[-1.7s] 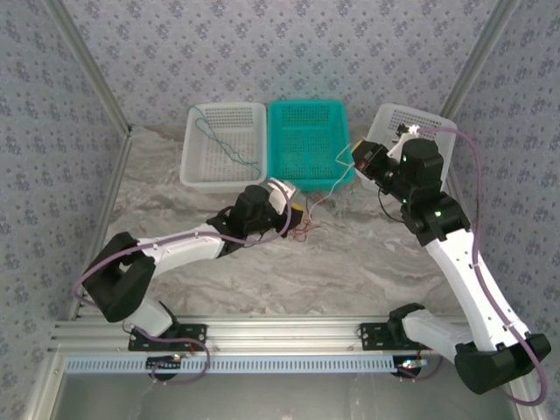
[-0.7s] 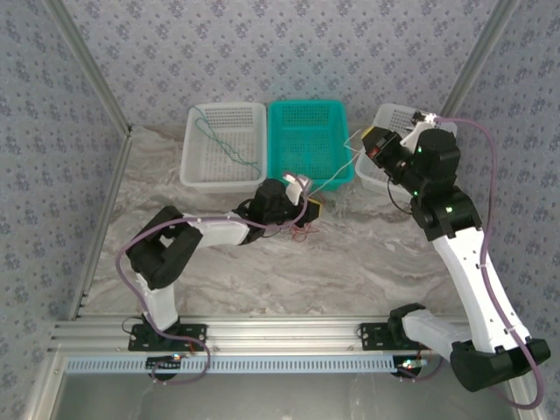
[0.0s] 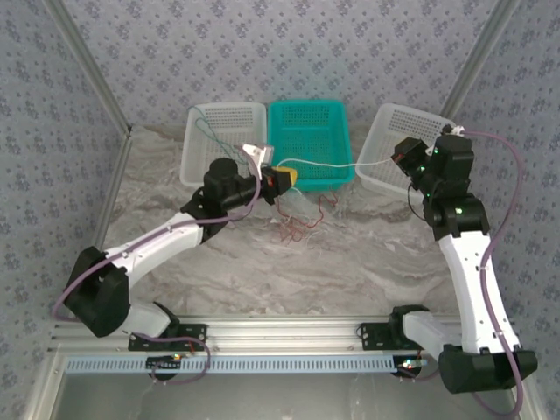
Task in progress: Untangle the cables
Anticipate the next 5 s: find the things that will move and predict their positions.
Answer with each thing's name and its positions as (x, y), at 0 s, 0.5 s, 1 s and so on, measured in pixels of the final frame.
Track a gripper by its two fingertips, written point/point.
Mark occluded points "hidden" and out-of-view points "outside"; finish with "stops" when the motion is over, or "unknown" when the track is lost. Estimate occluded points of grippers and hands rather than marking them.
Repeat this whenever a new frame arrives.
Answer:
white cable: (333, 165) (326, 153) (319, 144) (316, 148) (312, 152) (309, 156) (306, 160) stops
white cable: (283, 222) (283, 222) (283, 222) (283, 222) (283, 222) (283, 222) (283, 222) (283, 222) (283, 222) (285, 218) (289, 209)
robot's left gripper: (295, 173)/(295, 173) (280, 168)/(280, 168) (294, 146)/(297, 147) (291, 133)/(307, 137) (284, 151)/(309, 156) (263, 148)/(289, 153) (265, 168)/(293, 178) (266, 204)/(290, 210) (273, 219)/(282, 221) (284, 216)/(285, 216) (292, 204)/(293, 204)
robot's right gripper: (402, 143)/(402, 144) (376, 146)/(377, 147) (336, 89)/(337, 90) (315, 113)/(315, 113) (321, 112)/(322, 112) (300, 113)/(311, 114) (312, 126)/(324, 129) (325, 191)/(338, 193) (320, 204)/(333, 206) (314, 206)/(326, 204) (300, 200)/(317, 191)

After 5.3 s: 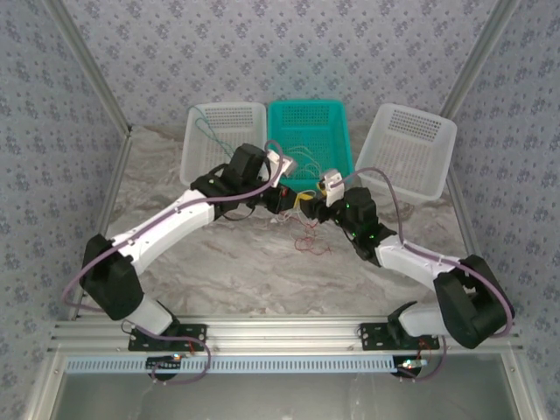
white cable: (291, 210) (300, 201) (310, 186) (323, 175) (342, 168) (359, 160) (374, 152) (371, 138) (344, 120) (319, 122) (307, 153)
white cable: (310, 231) (318, 226) (321, 228) stops
red cable: (310, 241) (322, 214) (325, 218) (328, 221) (329, 222) stops
robot's left gripper: (297, 200)/(297, 200) (291, 202)/(291, 202) (265, 192)/(265, 193) (272, 197)/(287, 204) (309, 205)/(326, 220) (334, 213)/(349, 229) (335, 225)/(336, 226) (320, 179)/(321, 179) (302, 118)/(303, 119) (290, 125)/(308, 125) (291, 128)/(315, 129)
robot's right gripper: (301, 195)/(317, 186) (335, 178)/(348, 176) (353, 177)/(353, 177) (348, 140)/(349, 140) (342, 107)/(343, 107) (345, 102)/(346, 102) (395, 84)/(396, 85) (440, 111)/(441, 111) (369, 120)/(369, 120) (335, 126)/(339, 128) (325, 129)/(334, 132)

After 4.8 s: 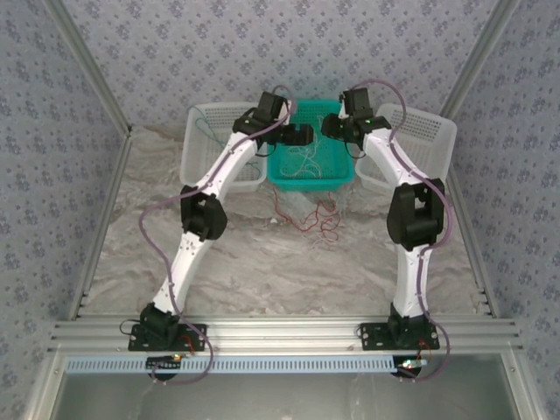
white cable: (324, 229) (324, 229) (324, 229) (324, 229) (324, 229) (320, 220) (310, 207) (297, 197) (280, 188) (297, 147) (316, 148)
robot's left gripper: (286, 137)/(309, 137) (301, 127)/(326, 135) (289, 211)/(312, 224) (314, 252)/(334, 266) (320, 257)/(321, 257) (313, 213)/(314, 213) (316, 214)/(316, 214) (267, 175)/(268, 175) (237, 187)/(238, 187) (242, 187)/(256, 185) (224, 200)/(241, 202)
robot's right gripper: (326, 127)/(334, 130) (341, 133)/(353, 135) (347, 211)/(361, 214) (345, 226)/(359, 230) (348, 227)/(361, 231) (333, 227)/(359, 222) (306, 228)/(330, 209) (313, 198)/(314, 197) (315, 188)/(316, 187) (313, 116)/(314, 116) (322, 127)/(332, 126)

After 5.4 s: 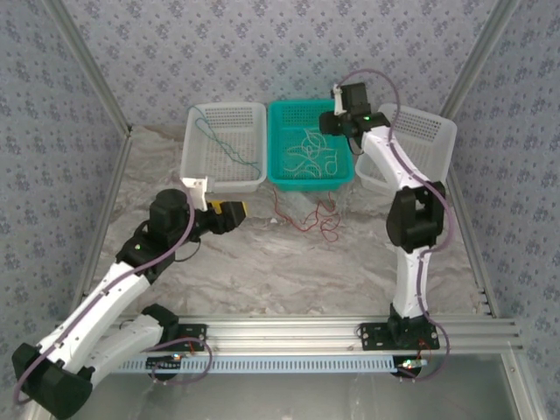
red cable: (329, 226) (329, 226) (329, 226) (331, 223) (333, 220) (325, 207) (317, 195) (333, 185) (400, 147) (409, 145) (401, 149)
robot's left gripper: (228, 205)/(245, 205) (259, 216)/(276, 218) (263, 217)/(281, 219) (268, 218)/(285, 221) (287, 220)/(304, 225) (294, 203)/(307, 219) (302, 207)/(302, 207) (262, 180)/(263, 180) (279, 184)/(287, 189) (278, 194)/(288, 201) (273, 199)/(284, 206)
robot's right gripper: (325, 122)/(339, 121) (344, 168)/(358, 172) (319, 217)/(337, 223) (333, 226)/(333, 226) (332, 216)/(332, 216) (320, 199)/(321, 199) (320, 195)/(321, 195) (361, 190)/(362, 190) (415, 127)/(416, 128) (437, 114)/(438, 114) (403, 141)/(411, 148)

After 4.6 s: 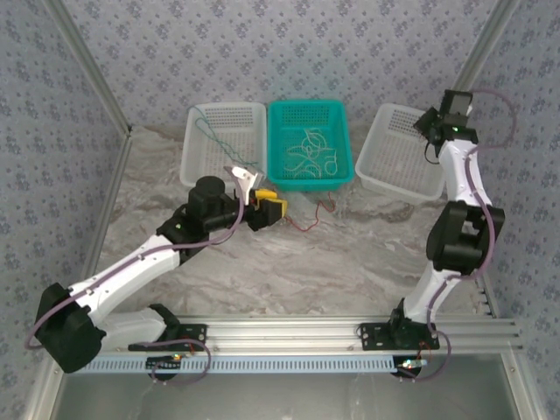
red cable: (408, 147) (400, 150) (392, 152) stops
red cable: (304, 213) (304, 213) (304, 213) (300, 212) (294, 212) (292, 213) (293, 219) (301, 227) (326, 206) (351, 185) (377, 154)
robot's left gripper: (276, 196)/(286, 203) (272, 200)/(283, 206) (262, 205)/(276, 204) (257, 217)/(272, 214) (262, 217)/(278, 214) (258, 214)/(275, 210) (249, 218)/(272, 209) (263, 223)/(268, 221) (238, 199)/(238, 199) (245, 200)/(245, 200) (277, 177)/(300, 177)
robot's right gripper: (429, 124)/(429, 125) (399, 138)/(410, 147) (365, 147)/(379, 155) (327, 209)/(341, 216) (319, 198)/(331, 208) (318, 194)/(323, 199) (321, 203)/(322, 203) (322, 212)/(322, 213) (374, 199)/(375, 199) (395, 205)/(395, 206) (427, 109)/(428, 109)

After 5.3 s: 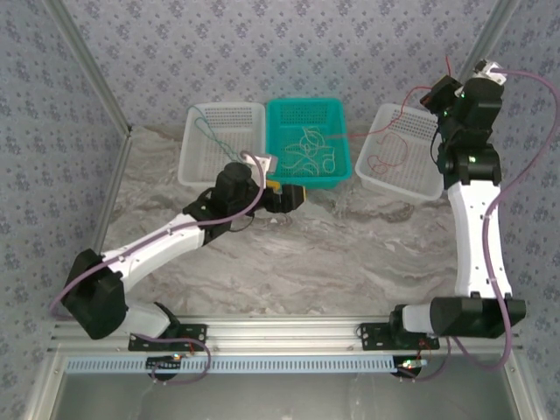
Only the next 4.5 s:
red cable: (396, 110) (411, 142) (402, 161) (410, 160) stops
robot's left gripper: (280, 186)/(304, 190) (266, 197)/(290, 203) (266, 198)/(290, 205) (253, 201)/(279, 207) (194, 198)/(228, 195) (153, 218)/(187, 210) (148, 215)/(181, 208) (150, 213)/(182, 208) (159, 205)/(189, 202) (160, 203)/(189, 200)
robot's right gripper: (446, 81)/(447, 81) (452, 86)/(452, 87) (414, 126)/(416, 127) (406, 131)/(421, 141) (403, 130)/(433, 146) (384, 199)/(415, 206) (382, 204)/(412, 208) (376, 201)/(406, 204) stops

